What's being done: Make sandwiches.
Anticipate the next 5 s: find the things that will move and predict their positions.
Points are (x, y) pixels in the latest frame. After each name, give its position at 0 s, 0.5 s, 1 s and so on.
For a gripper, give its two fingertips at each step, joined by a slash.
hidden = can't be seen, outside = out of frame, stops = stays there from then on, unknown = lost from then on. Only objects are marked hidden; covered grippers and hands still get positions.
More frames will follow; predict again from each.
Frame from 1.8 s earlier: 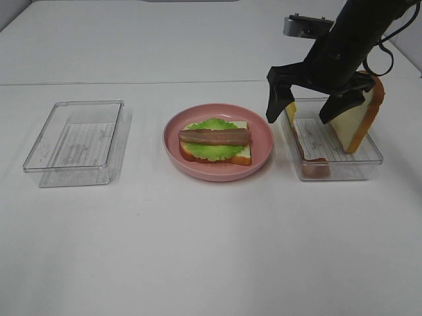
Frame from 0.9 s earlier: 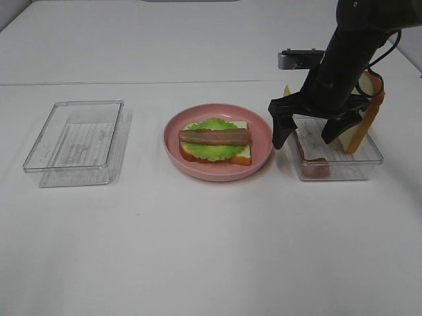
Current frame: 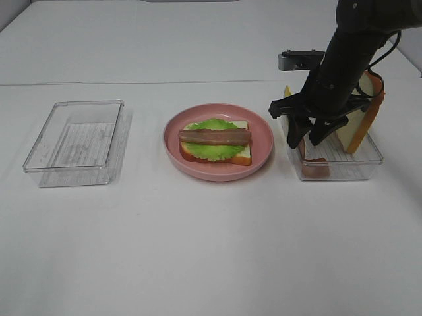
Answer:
bacon strip: (307, 156) (311, 155) (299, 110) (228, 64) (218, 87) (207, 110) (208, 124) (215, 130) (219, 133) stops
black robot gripper: (293, 148)/(314, 145) (302, 147)/(307, 143) (296, 97)/(301, 95) (226, 47)/(230, 45) (222, 75)/(226, 72) (218, 103)/(223, 99) (226, 119)/(230, 116) (218, 118)/(239, 114) (215, 112)/(262, 108) (239, 100)/(290, 99) (262, 89)/(318, 90)

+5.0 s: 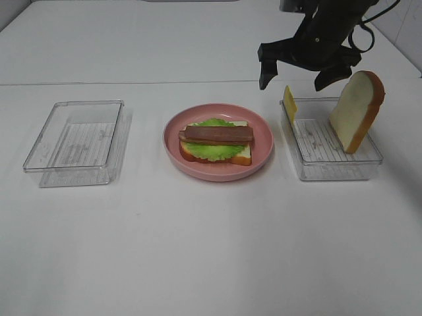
yellow cheese slice: (289, 106) (289, 106) (289, 106) (289, 106) (291, 106) (301, 81) (247, 73) (219, 82) (204, 106) (197, 124) (203, 135)
black robot gripper: (262, 89)/(318, 90) (262, 102)/(314, 103) (262, 112)/(310, 113) (276, 112)/(296, 112) (288, 113)/(293, 109) (299, 80)/(304, 77) (249, 69)/(252, 65) (216, 80)/(220, 76) (203, 103)/(207, 100) (196, 115)/(210, 114) (201, 111)/(238, 115)

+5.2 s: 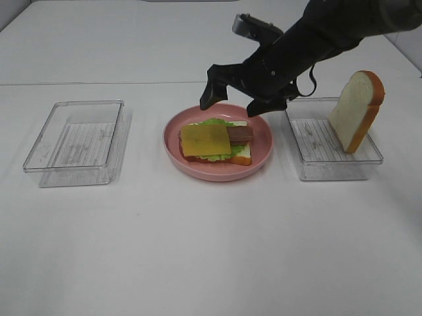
white bread slice: (357, 111) (357, 111) (357, 111) (357, 111) (357, 111) (362, 95) (339, 73) (261, 78) (212, 92) (208, 111) (209, 116)
black robot gripper: (202, 109)/(249, 116) (253, 24)/(315, 16) (310, 42)/(373, 35) (328, 82)/(386, 82) (347, 107)/(388, 107) (365, 91)/(384, 85) (343, 69)/(363, 63) (266, 76)/(287, 73) (216, 90)/(237, 90) (211, 108)/(231, 108) (209, 110)/(233, 115)

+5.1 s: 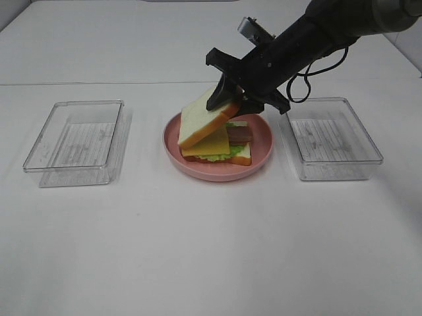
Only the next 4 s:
white bread slice: (209, 117) (219, 125) (223, 128) stops
black robot gripper: (208, 110)/(234, 116) (226, 100)/(273, 107) (271, 92)/(328, 96) (334, 86)/(395, 84) outside outside outside outside outside

